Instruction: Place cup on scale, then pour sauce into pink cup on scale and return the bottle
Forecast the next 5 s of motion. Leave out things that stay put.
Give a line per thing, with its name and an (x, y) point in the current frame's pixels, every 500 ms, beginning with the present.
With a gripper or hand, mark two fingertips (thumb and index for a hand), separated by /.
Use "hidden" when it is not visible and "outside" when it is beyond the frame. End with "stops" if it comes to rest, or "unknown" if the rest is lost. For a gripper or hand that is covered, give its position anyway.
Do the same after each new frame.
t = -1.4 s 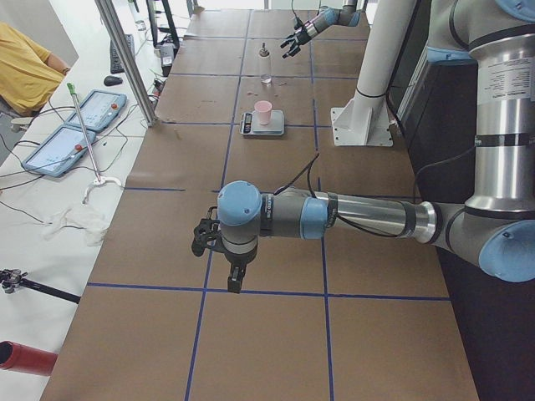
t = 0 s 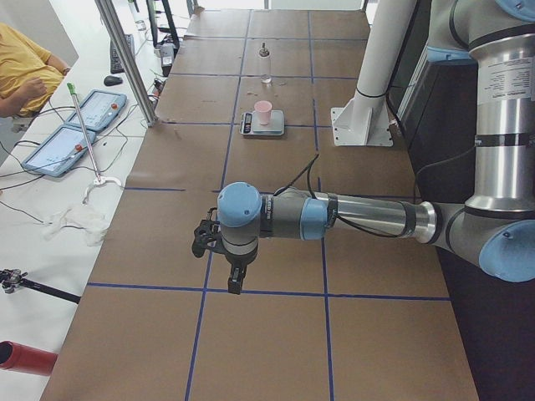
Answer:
person's hand: (40, 79)/(45, 87) (45, 87)/(49, 91) (48, 92)/(52, 94) stops
robot's left gripper: (238, 287)/(246, 257) (238, 288)/(246, 257) (239, 290)/(247, 259) (239, 291)/(247, 260) (238, 290)/(246, 259) (239, 289)/(247, 258) (244, 295)/(251, 264) stops
robot's right gripper: (274, 0)/outside outside outside outside (283, 0)/outside (287, 5)/outside stops

